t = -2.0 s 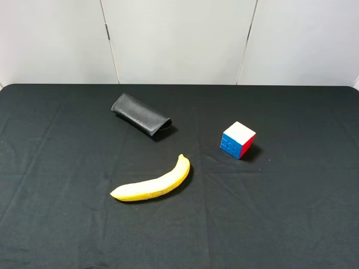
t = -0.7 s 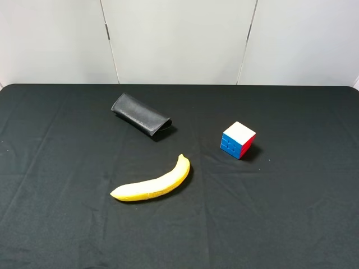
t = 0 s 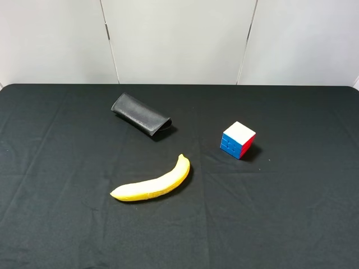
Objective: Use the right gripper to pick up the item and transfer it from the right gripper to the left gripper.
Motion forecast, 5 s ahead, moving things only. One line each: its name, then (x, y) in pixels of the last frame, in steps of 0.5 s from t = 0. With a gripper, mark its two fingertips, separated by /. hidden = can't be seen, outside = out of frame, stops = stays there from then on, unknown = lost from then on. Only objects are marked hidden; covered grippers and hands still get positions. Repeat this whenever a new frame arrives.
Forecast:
Rubik's cube: (238, 140) (238, 140) (238, 140) (238, 140) (238, 140) (238, 140) (238, 140) (238, 140) (238, 140) (239, 138) (245, 126)
right gripper: outside (305, 126)/(306, 118) (262, 133)/(265, 127) (246, 147)/(250, 140) (240, 148)/(244, 140) (234, 148)/(240, 140) (230, 149)/(239, 139) (227, 151)/(243, 136) (223, 154)/(247, 133) (230, 148)/(247, 132) (234, 136)/(252, 121)

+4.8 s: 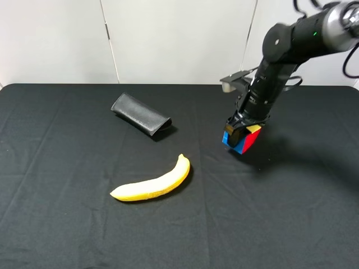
Rubik's cube: (242, 135) (249, 113) (240, 106) (230, 99) (210, 99) (187, 98) (183, 90) (179, 76) (179, 73) (179, 70) (179, 69)
left gripper: outside outside outside outside outside outside outside outside outside (125, 132)/(104, 115) (163, 137)/(143, 107)
right gripper: (232, 145)/(248, 129) (236, 123)/(255, 108) (228, 118)/(246, 102) (219, 113)/(237, 96) (199, 118)/(217, 97) (175, 115)/(195, 96) (166, 103)/(190, 87) (160, 89)/(187, 75) (159, 85)/(188, 73) (158, 81)/(188, 70) (158, 80)/(188, 69)

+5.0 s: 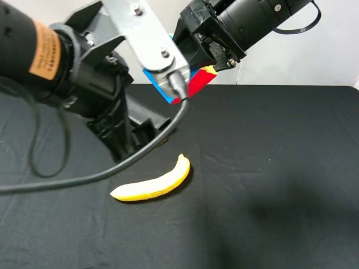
Rubik's cube: (179, 69) (179, 69) (182, 70) (184, 71) (186, 69) (190, 72) (194, 75) (187, 79) (170, 83) (132, 91) (56, 83)
left gripper: (167, 137)/(147, 106) (187, 120)/(155, 84) (201, 110)/(161, 68) (203, 110)/(163, 68) (202, 106)/(165, 68) (200, 102)/(172, 73) (200, 100)/(178, 77) (192, 104)/(172, 80) (172, 110)/(155, 85) (129, 115)/(118, 91) (63, 114)/(49, 88)
right gripper: (158, 80)/(188, 69) (159, 80)/(188, 69) (161, 81)/(191, 70) (164, 82)/(192, 70) (165, 77)/(194, 67) (166, 70)/(200, 65) (167, 64)/(209, 63) (168, 60)/(213, 57) (171, 49)/(215, 44) (183, 29)/(224, 26) (234, 15)/(264, 7)

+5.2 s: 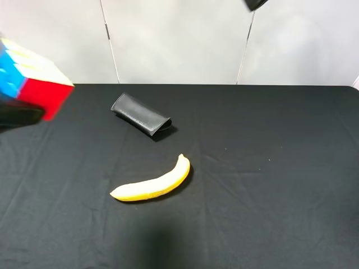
Rubik's cube: (31, 80) hidden (0, 64) hidden hidden hidden hidden hidden (1, 81) (0, 73) (1, 96)
right gripper: (251, 8)/(278, 0) (322, 82)/(332, 85) outside outside outside outside outside outside outside outside outside

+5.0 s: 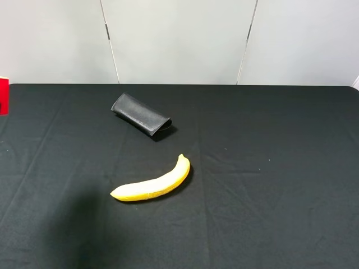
Rubik's cube: (1, 96) (20, 98) (42, 110) (64, 123) (71, 130) (75, 134) (80, 138) stops
left gripper: outside (39, 110)/(35, 93) (55, 120)/(53, 103) (74, 132)/(74, 116) (80, 138)/(80, 122) (84, 140)/(74, 129) (78, 126)/(62, 119) (63, 102)/(55, 94) outside outside outside

